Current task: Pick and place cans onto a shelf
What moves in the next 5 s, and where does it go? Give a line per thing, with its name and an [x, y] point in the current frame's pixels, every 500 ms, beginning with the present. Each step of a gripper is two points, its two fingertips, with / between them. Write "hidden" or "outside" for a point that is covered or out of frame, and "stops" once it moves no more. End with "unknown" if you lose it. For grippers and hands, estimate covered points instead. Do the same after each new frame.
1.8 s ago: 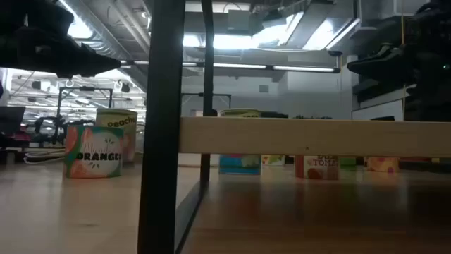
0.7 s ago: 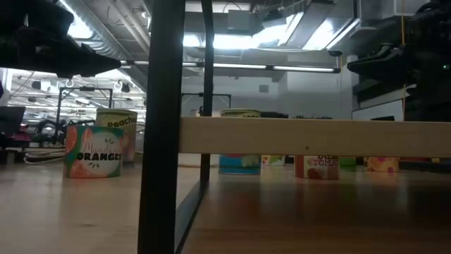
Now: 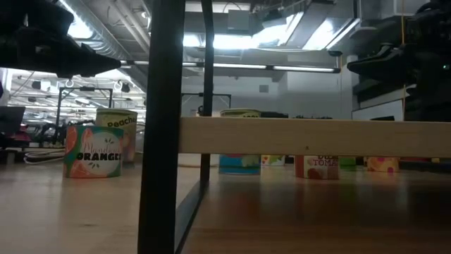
robot's left gripper: [119, 64]/[116, 63] [119, 63]/[116, 63] [124, 54]/[123, 48] [123, 35]/[123, 25] [141, 44]/[145, 37] [108, 82]/[115, 78] [105, 102]/[113, 100] [102, 117]/[109, 116] [105, 117]/[106, 117] [108, 117]/[108, 117] [112, 117]/[112, 117]
robot's right gripper: [349, 66]/[347, 65] [349, 66]/[347, 65] [349, 66]/[347, 65] [354, 61]/[351, 60] [353, 62]/[351, 60] [353, 62]/[351, 60] [353, 63]/[351, 61] [353, 63]/[351, 61] [355, 45]/[352, 47] [355, 41]/[352, 43] [356, 29]/[349, 41]

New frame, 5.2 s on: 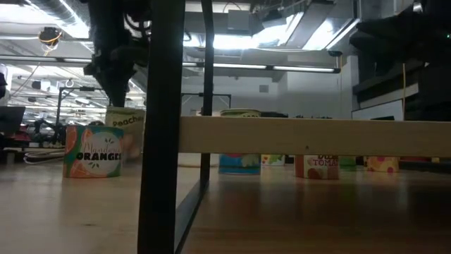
peaches can: [125, 135] [151, 111] [162, 105] [173, 97] [182, 92] [183, 89] [181, 106] [179, 122] [178, 139] stops
robot's left gripper: [122, 108]/[122, 108] [145, 89]/[145, 89] [154, 86]/[154, 86] [165, 81]/[165, 81] [172, 78]/[172, 78] [172, 75]/[172, 75] [170, 95]/[170, 95] [169, 112]/[169, 112] [172, 112]/[175, 110] [146, 67]/[149, 64] [131, 46]/[134, 43]
robot's right gripper: [357, 22]/[350, 36] outside/[325, 12] [245, 21]/[250, 31] [218, 27]/[220, 37] [195, 37]/[199, 48] [194, 41]/[198, 52] [200, 51]/[203, 61] [201, 52]/[204, 63] [201, 53]/[204, 63] [196, 23]/[195, 36] [184, 46]/[183, 58]

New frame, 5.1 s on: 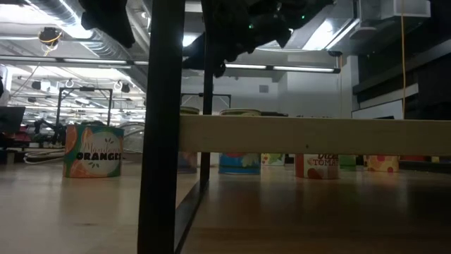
peaches can: [178, 139] [178, 139] [178, 139] [178, 139] [181, 139] [188, 138] [226, 66] [315, 34] [403, 1] [439, 41] [438, 63]
blue and yellow can: [240, 142] [240, 142] [240, 142] [240, 142] [240, 142] [240, 142] [257, 142] stops
robot's right gripper: [181, 51]/[180, 64] [174, 84]/[174, 95] [177, 96]/[178, 105] [179, 110]/[181, 117] [180, 114]/[181, 115] [185, 108]/[185, 108] [224, 47]/[224, 47] outside outside [431, 12]/[431, 12] [426, 39]/[427, 40]

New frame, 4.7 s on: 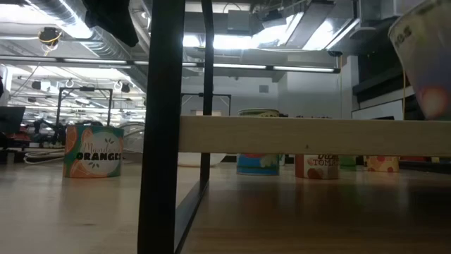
robot's right gripper: [428, 33]/[428, 33] [427, 39]/[428, 41] [434, 40]/[435, 43] [433, 37]/[436, 46] [438, 26]/[441, 37] [446, 5]/[446, 20] outside outside outside outside outside

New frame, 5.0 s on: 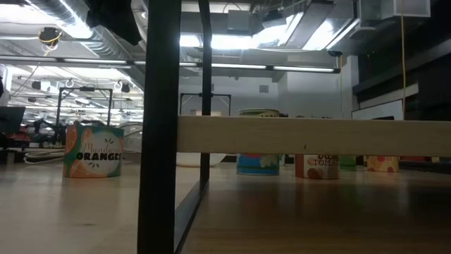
robot's left gripper: [138, 44]/[141, 41] [138, 44]/[141, 41] [138, 44]/[141, 41] [138, 44]/[141, 41] [139, 44]/[141, 41] [139, 44]/[141, 41] [139, 44]/[141, 41] [145, 51]/[148, 48] [155, 59]/[157, 56] [179, 66]/[181, 64] [179, 67]/[180, 64]
robot's right gripper: outside outside outside outside outside outside outside outside [386, 56]/[378, 58] [356, 97]/[349, 97] [357, 115]/[347, 114]

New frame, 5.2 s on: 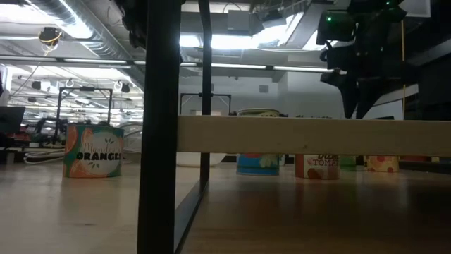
green can: [340, 146] [340, 146] [336, 146] [337, 145] [345, 106] hidden hidden hidden hidden hidden hidden
robot's right gripper: [358, 118]/[348, 117] [358, 118]/[349, 117] [356, 131]/[349, 129] [348, 129]/[348, 129] [348, 85]/[347, 85] [399, 20]/[399, 20] outside outside outside outside outside

